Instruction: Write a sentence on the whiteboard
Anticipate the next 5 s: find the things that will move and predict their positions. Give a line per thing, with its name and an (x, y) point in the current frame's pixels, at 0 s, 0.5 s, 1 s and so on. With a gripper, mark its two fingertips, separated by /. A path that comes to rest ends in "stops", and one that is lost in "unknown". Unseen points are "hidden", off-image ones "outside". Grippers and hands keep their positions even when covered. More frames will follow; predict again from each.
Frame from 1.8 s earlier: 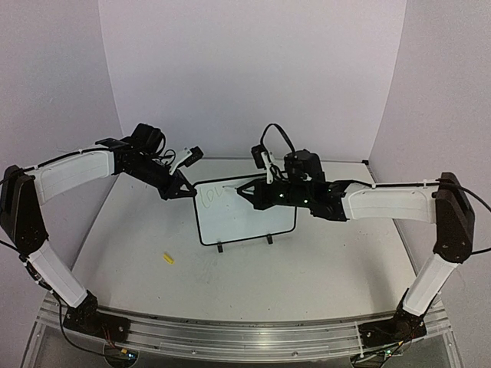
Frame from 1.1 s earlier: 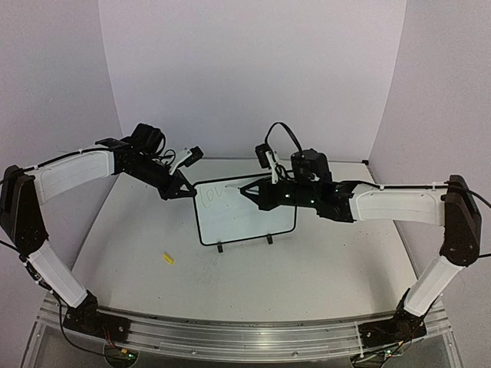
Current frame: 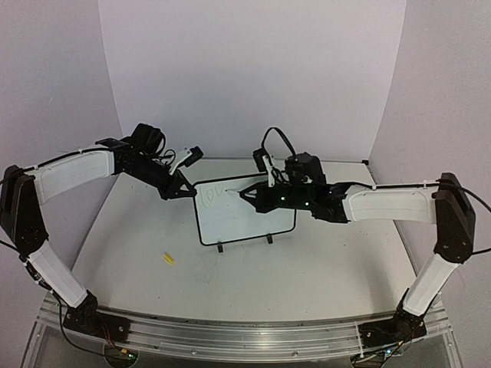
white marker: (242, 192) (245, 190) (244, 189) (241, 190) (241, 195) (243, 199) (245, 199) (246, 198) (253, 195) (264, 195) (266, 187)
right gripper: (239, 195)/(239, 192) (243, 193)/(243, 189) (243, 192)/(243, 188) (240, 193)/(240, 189) (239, 198)/(239, 194) (241, 202)/(241, 198) (243, 202)/(243, 198) (244, 201)/(244, 197) (252, 199)/(252, 195) (263, 198)/(263, 194) (265, 191)/(265, 187)

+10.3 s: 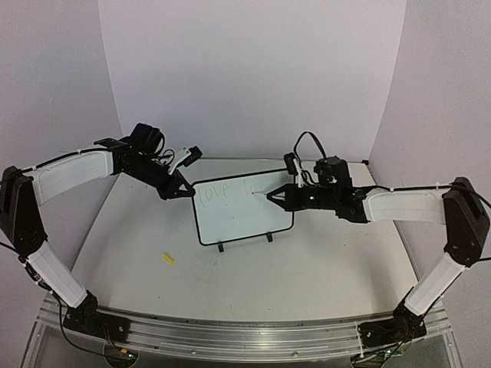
white marker: (268, 195) (269, 197) (267, 188) (266, 184) (270, 186) (271, 189) (271, 190) (271, 192) (271, 194) (273, 188) (275, 191)
right gripper: (266, 198)/(266, 194) (267, 200)/(267, 196) (266, 191)/(266, 187) (265, 188)/(265, 184) (268, 189)/(268, 185) (270, 192)/(270, 188) (270, 193)/(270, 189) (270, 195)/(270, 191) (269, 197)/(269, 193) (272, 191)/(272, 187) (274, 194)/(274, 190)

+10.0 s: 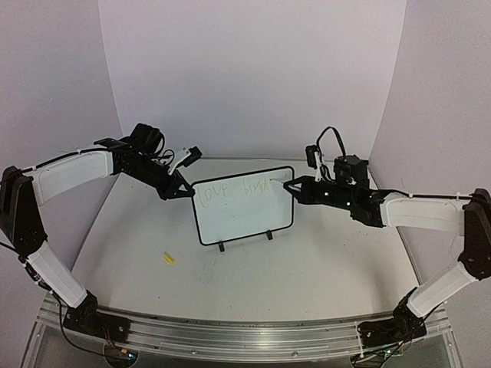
white marker: (285, 184) (284, 185) (283, 186) (282, 188) (283, 190) (283, 192) (285, 190) (287, 186) (267, 202) (243, 215) (224, 218)
right gripper: (283, 187)/(283, 183) (282, 188)/(282, 184) (281, 189)/(281, 186) (281, 191)/(281, 187) (281, 193)/(281, 189) (281, 195)/(281, 191) (283, 193)/(283, 189) (286, 189)/(286, 185) (266, 205)/(266, 201) (243, 219)/(242, 215) (222, 221)/(222, 217)

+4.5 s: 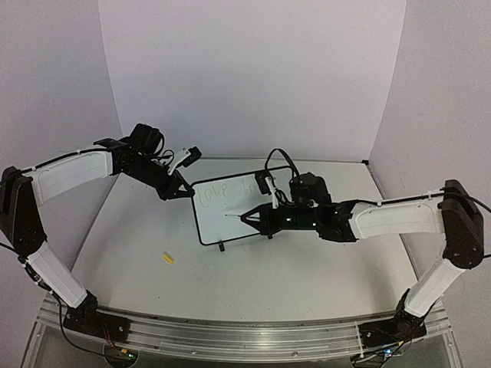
white marker: (242, 216) (222, 218) (219, 225) (220, 222) (224, 231) (225, 230) (225, 223) (227, 227) (232, 232) (232, 225) (232, 221)
right gripper: (241, 220)/(240, 215) (221, 221)/(221, 217) (218, 228)/(217, 225) (219, 225)/(218, 222) (223, 234)/(222, 230) (223, 233)/(223, 230) (224, 226)/(224, 222) (226, 230)/(225, 226) (230, 234)/(229, 231) (231, 228)/(230, 224) (231, 224)/(230, 220)

